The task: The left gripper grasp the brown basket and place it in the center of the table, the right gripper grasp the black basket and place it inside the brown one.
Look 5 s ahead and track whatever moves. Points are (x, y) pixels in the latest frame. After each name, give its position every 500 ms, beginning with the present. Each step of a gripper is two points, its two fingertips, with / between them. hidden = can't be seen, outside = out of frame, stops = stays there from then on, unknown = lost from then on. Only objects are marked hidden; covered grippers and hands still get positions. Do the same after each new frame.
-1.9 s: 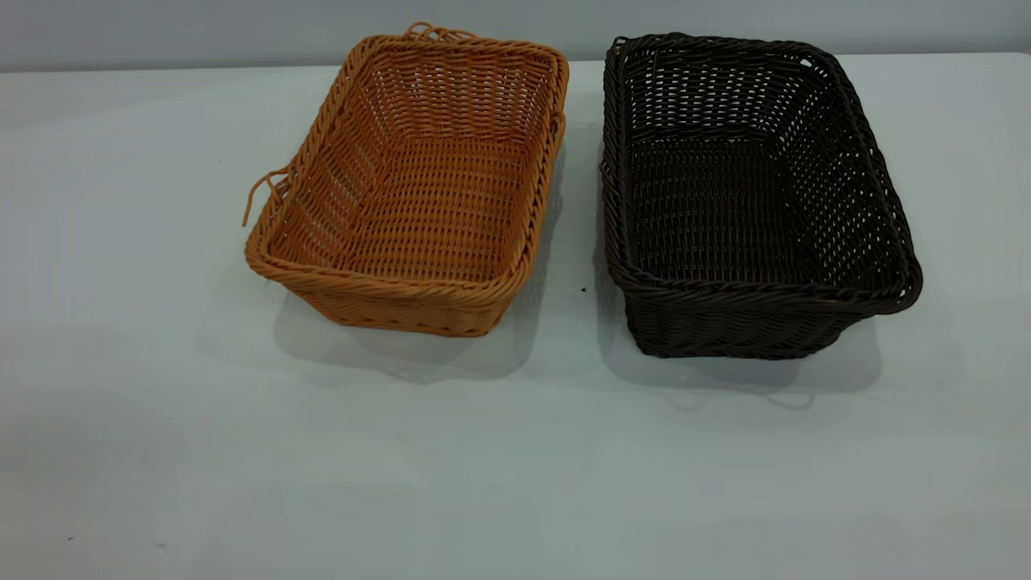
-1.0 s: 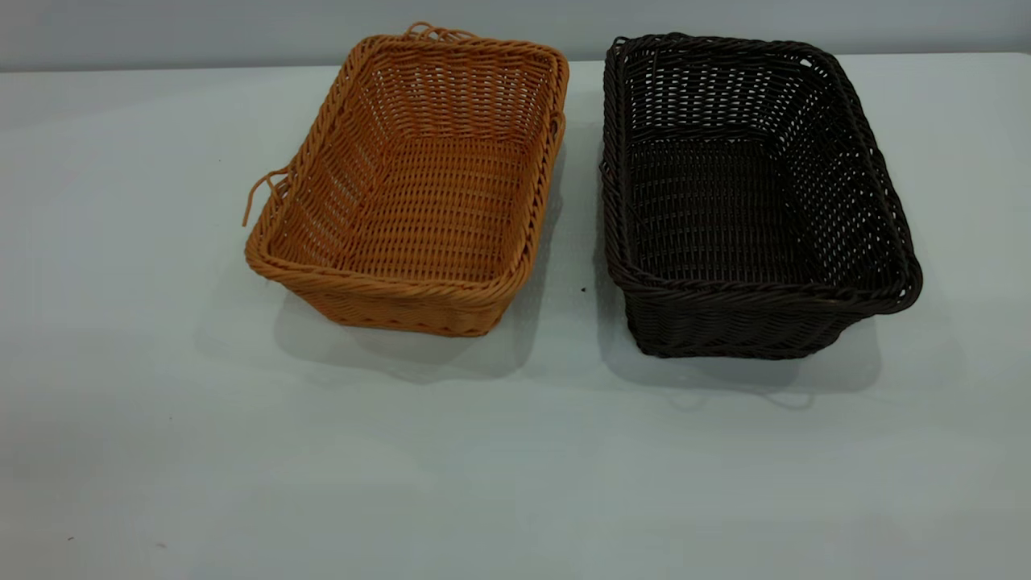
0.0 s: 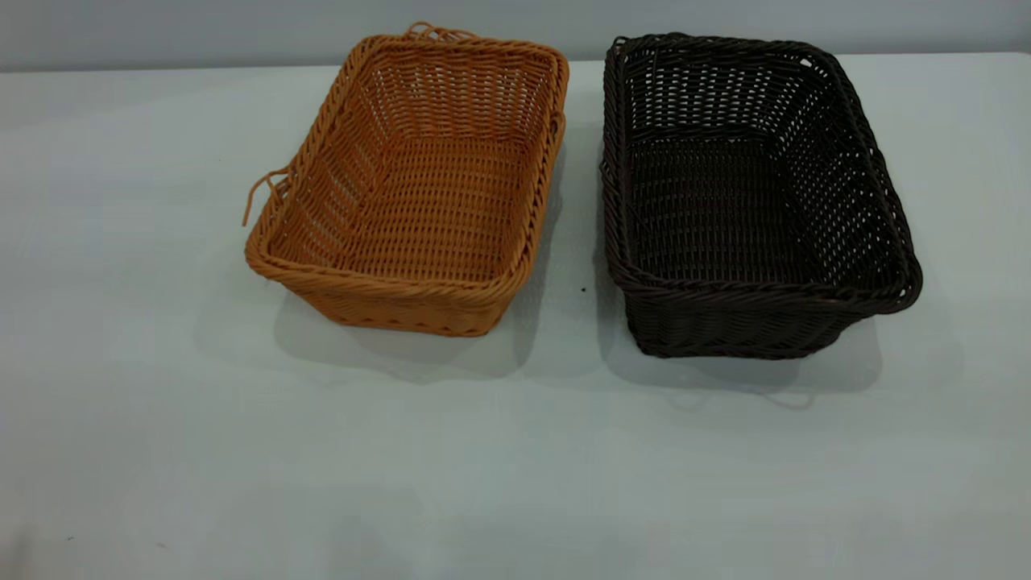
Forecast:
brown wicker basket: (419, 187) (419, 187) (419, 187) (417, 179) (410, 137) (403, 96) (393, 64) (389, 106) (448, 234) (500, 279) (504, 271)
black wicker basket: (747, 197) (747, 197) (747, 197) (747, 197) (747, 197) (747, 197) (749, 188) (792, 123) (951, 30) (930, 37) (847, 55)
robot's left gripper: outside outside (193, 55)/(261, 64) (297, 131)/(355, 140) (359, 150)/(367, 151) outside outside outside (478, 154)/(478, 160) (549, 176)/(549, 211) outside
robot's right gripper: outside outside outside outside (970, 98)/outside (754, 226)/(806, 306) (705, 297)/(742, 349) (909, 184)/(915, 193) outside outside (1017, 73)/(1023, 83)

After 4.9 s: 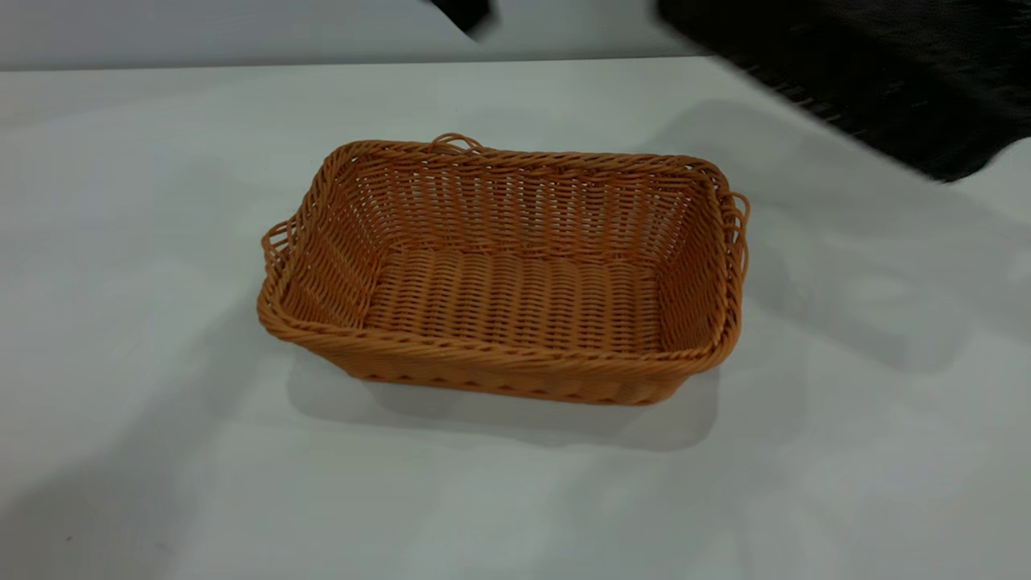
black wicker basket: (873, 45) (711, 109) (548, 173) (485, 205) (488, 217) (491, 229) stops
robot's left gripper: (459, 11)/(495, 42) outside outside outside outside outside outside outside stops
robot's right gripper: outside (765, 145)/(774, 153) (678, 228)/(688, 234) (656, 236)/(703, 262) outside outside stops

